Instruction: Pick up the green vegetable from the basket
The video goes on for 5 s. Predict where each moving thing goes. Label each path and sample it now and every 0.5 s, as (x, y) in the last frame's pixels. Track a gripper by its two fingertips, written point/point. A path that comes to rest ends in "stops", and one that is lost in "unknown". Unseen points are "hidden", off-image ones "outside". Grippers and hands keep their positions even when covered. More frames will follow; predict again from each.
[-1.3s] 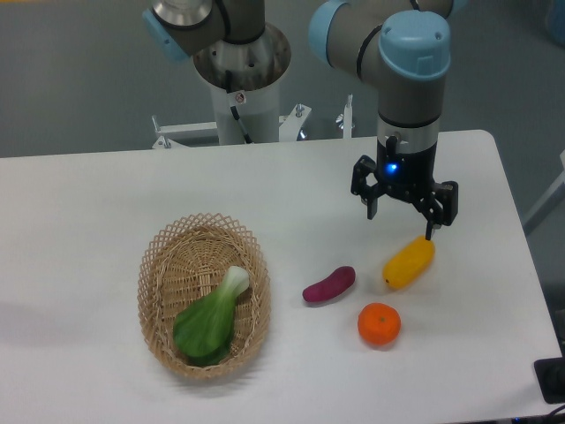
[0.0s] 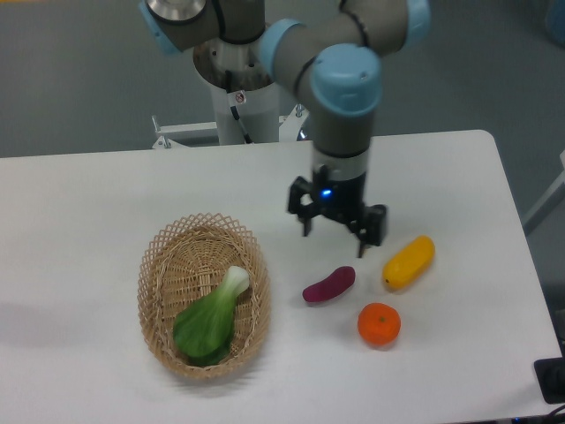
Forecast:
green bok choy: (210, 319) (210, 319) (210, 319) (210, 319) (210, 319) (208, 319) (207, 319) (211, 321) (247, 305) (296, 280) (341, 256)
gripper: (362, 253)/(311, 234) (284, 263)/(239, 242) (250, 285)/(210, 262) (246, 294)/(208, 271) (245, 296)/(208, 272) (238, 295)/(222, 284) (237, 294)/(223, 286) (239, 291)/(226, 283) (276, 278)/(261, 270) (334, 246)/(319, 237) (376, 226)/(361, 217)

